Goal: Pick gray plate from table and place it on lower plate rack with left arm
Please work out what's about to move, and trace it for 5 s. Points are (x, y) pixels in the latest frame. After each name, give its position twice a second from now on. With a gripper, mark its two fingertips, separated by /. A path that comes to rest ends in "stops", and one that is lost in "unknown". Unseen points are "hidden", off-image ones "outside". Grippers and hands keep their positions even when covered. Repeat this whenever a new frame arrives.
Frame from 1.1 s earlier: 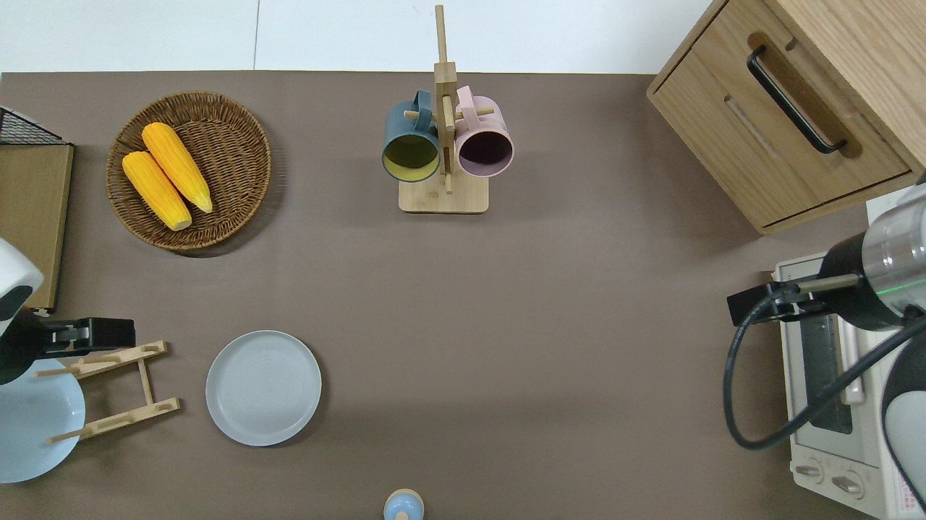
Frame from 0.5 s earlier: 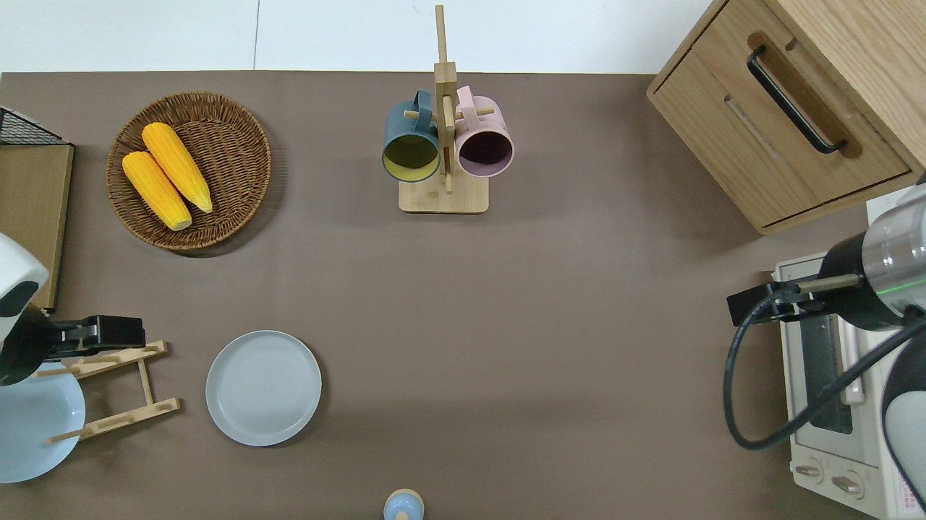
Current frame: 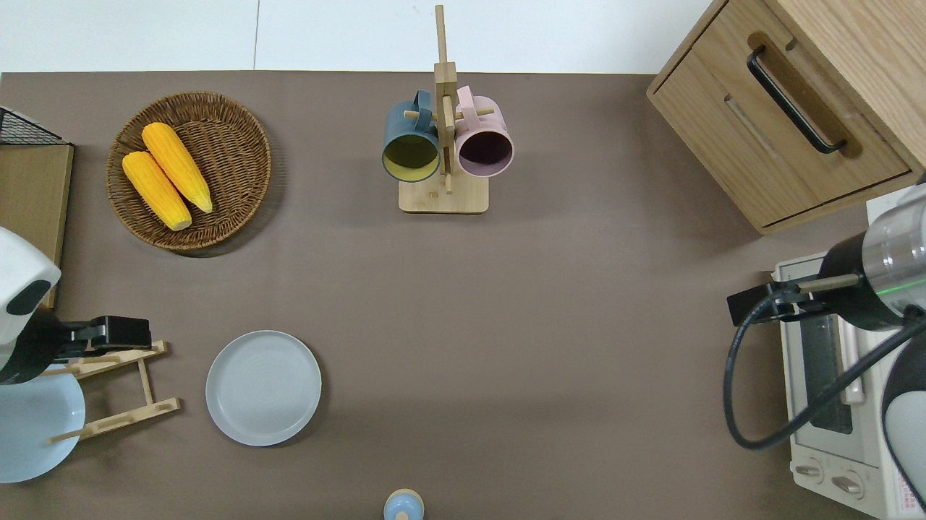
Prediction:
gray plate: (263, 387) (263, 387) (263, 387) (263, 387) (263, 387) (268, 381) (232, 377) (186, 373) (139, 369) (67, 380) (54, 380)
left gripper: (149, 329)/(152, 338) (195, 333)/(198, 342) (211, 344)/(214, 351) (224, 355)/(228, 360) (237, 365)/(242, 370) (235, 365)/(238, 369) (195, 360)/(198, 364) (146, 354)/(148, 358) (96, 348)/(99, 352) (31, 349)/(33, 354) (25, 348)/(28, 352)

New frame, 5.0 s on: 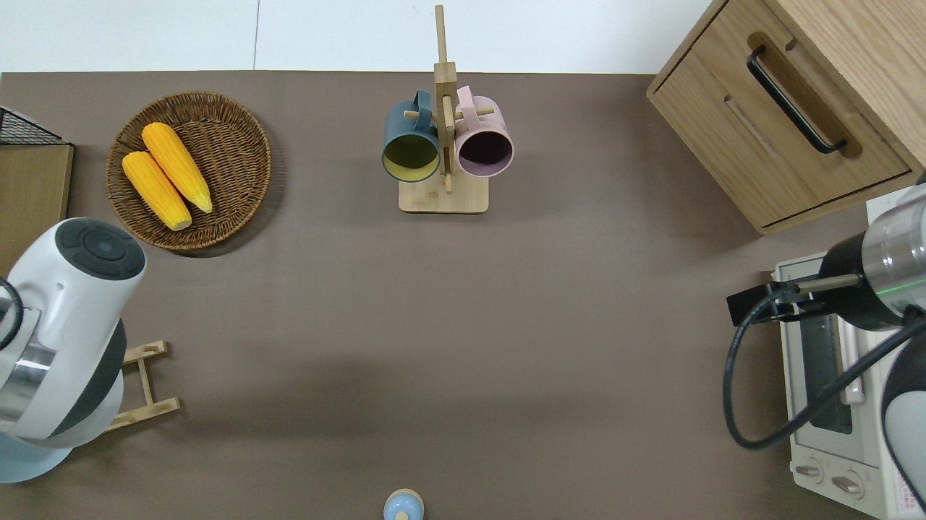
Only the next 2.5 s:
gray plate: (54, 380) (83, 383) (95, 390) (103, 396) stops
left gripper: (25, 348)/(28, 352) (49, 359)/(52, 363) (56, 367)/(59, 372) (82, 358)/(88, 366) (151, 314)/(161, 330) (163, 312)/(169, 326)

